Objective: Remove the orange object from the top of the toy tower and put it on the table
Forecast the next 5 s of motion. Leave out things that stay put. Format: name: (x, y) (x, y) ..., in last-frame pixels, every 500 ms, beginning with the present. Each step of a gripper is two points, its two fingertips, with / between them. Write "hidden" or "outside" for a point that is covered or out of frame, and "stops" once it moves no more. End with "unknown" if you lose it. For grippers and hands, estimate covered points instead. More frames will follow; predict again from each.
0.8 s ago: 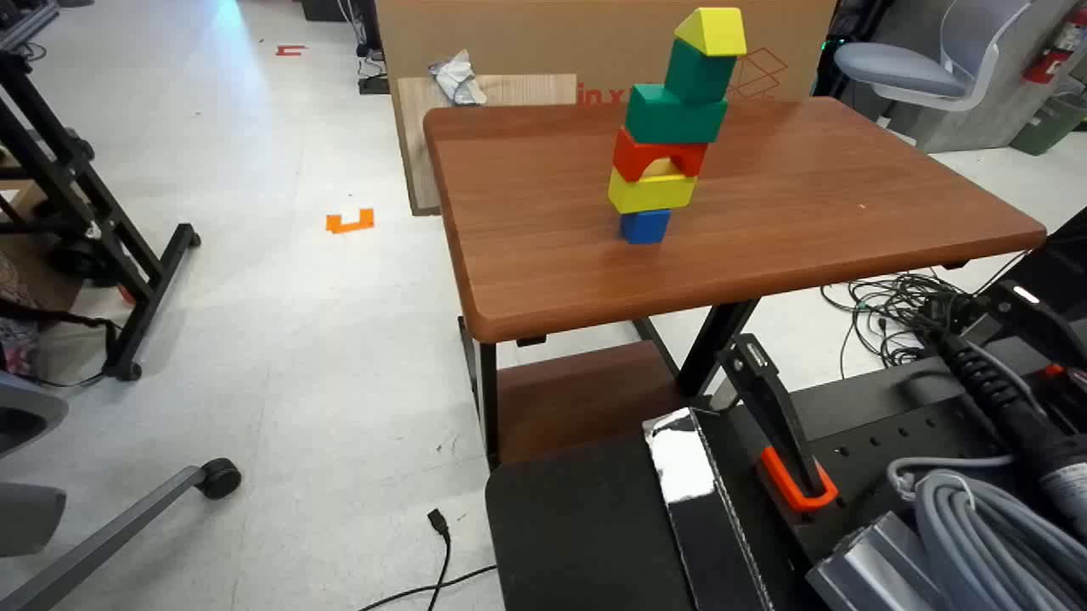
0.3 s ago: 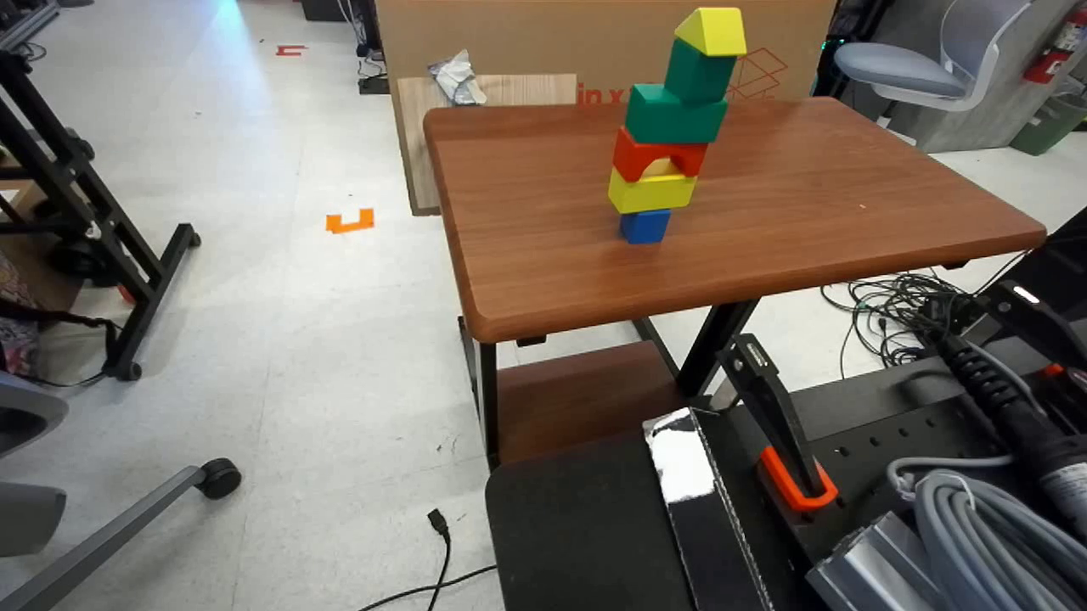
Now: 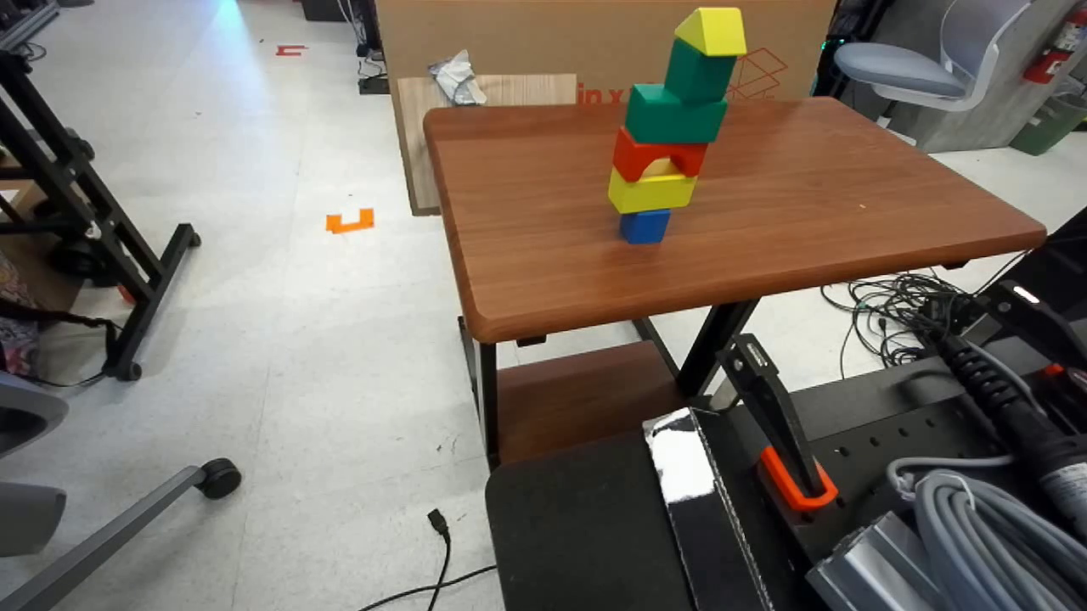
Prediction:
yellow triangular block: (712, 31) (712, 31) (712, 31) (712, 31) (712, 31) (712, 31) (712, 31) (710, 29) (708, 27) hidden (798, 43)
black robot gripper: outside outside outside outside outside outside outside outside (684, 17)/(737, 15) outside (778, 37)/(815, 33)

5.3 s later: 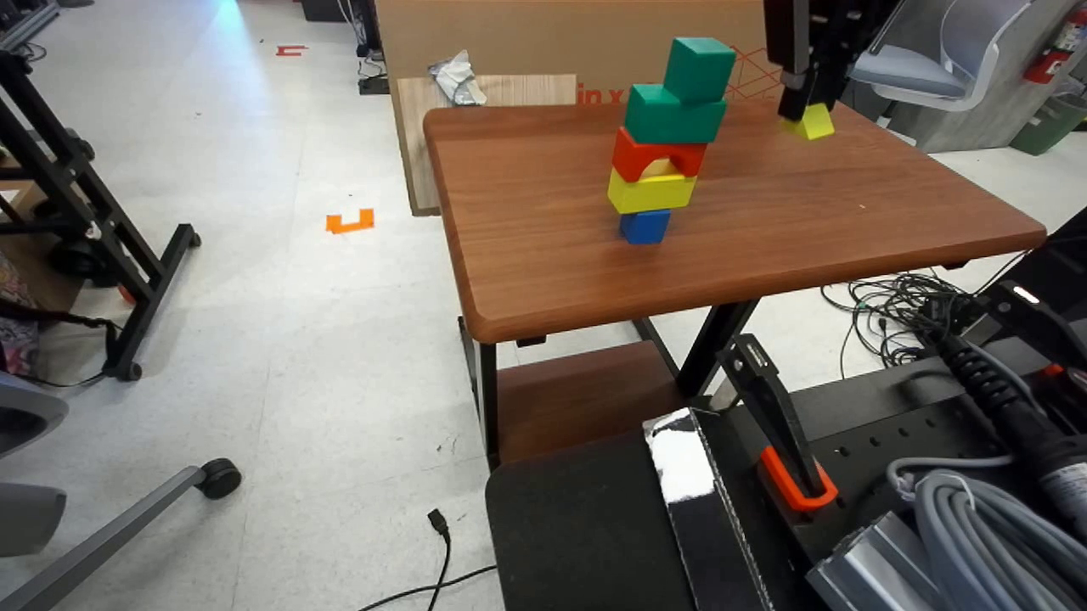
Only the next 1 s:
yellow triangular block: (810, 120) (769, 178) (764, 180)
black robot gripper: (790, 117)/(822, 110) (755, 174)/(782, 168) (732, 134)/(790, 118)

